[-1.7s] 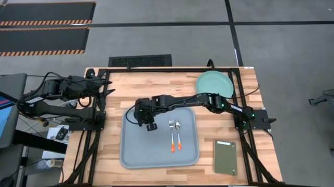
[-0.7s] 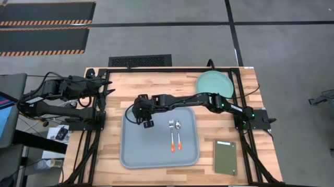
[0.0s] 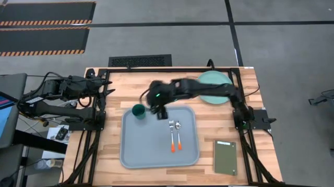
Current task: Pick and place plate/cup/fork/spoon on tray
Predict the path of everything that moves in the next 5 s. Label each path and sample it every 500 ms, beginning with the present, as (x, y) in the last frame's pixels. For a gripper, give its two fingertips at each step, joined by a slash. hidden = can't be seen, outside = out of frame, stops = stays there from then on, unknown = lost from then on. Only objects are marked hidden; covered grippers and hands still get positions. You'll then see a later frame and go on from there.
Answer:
light green plate: (214, 87) (214, 87) (214, 87) (214, 87) (214, 87) (213, 85) (204, 82) (174, 84) (164, 115) (154, 131) (152, 143)
robot's left gripper: (113, 83)/(115, 89) (113, 83)/(116, 89) (119, 86)/(122, 92) (129, 88)/(131, 94) (131, 90)/(133, 96) (131, 89)/(133, 96) (131, 89)/(133, 95) stops
robot's right gripper: (148, 109)/(147, 99) (184, 90)/(188, 82) (197, 104)/(202, 97) (193, 100)/(199, 95) (205, 105)/(210, 99) (209, 104)/(210, 103) (198, 93)/(198, 93) (176, 100)/(176, 100) (177, 135)/(177, 135) (168, 152)/(168, 152) (168, 160)/(168, 160)

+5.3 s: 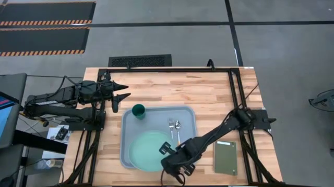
light green plate: (152, 151) (149, 148) (147, 144) (145, 141) (143, 142) stops
robot's left gripper: (128, 87)/(130, 93) (128, 87)/(130, 93) (128, 87)/(130, 93) (128, 87)/(130, 93) (128, 87)/(130, 93) (128, 88)/(130, 94) (128, 88)/(130, 93) (128, 89)/(129, 95) (122, 91)/(123, 97) (122, 96)/(123, 102) (130, 102)/(131, 108)
robot's right gripper: (170, 164)/(170, 164) (167, 154)/(167, 154) (163, 152)/(163, 152) (161, 153)/(160, 152) (158, 156)/(157, 155) (160, 160)/(156, 154) (156, 143)/(153, 135) (187, 116)/(184, 108) (200, 101)/(200, 94) (220, 98)/(220, 91) (212, 105)/(212, 98)

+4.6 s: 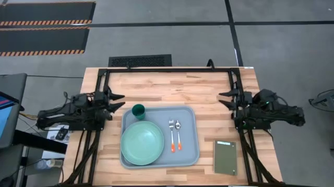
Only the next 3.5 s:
robot's left gripper: (125, 97)/(125, 102) (130, 102)/(131, 108) stops
robot's right gripper: (220, 100)/(220, 93) (211, 105)/(211, 99) (210, 107)/(210, 100) (208, 109)/(208, 103) stops

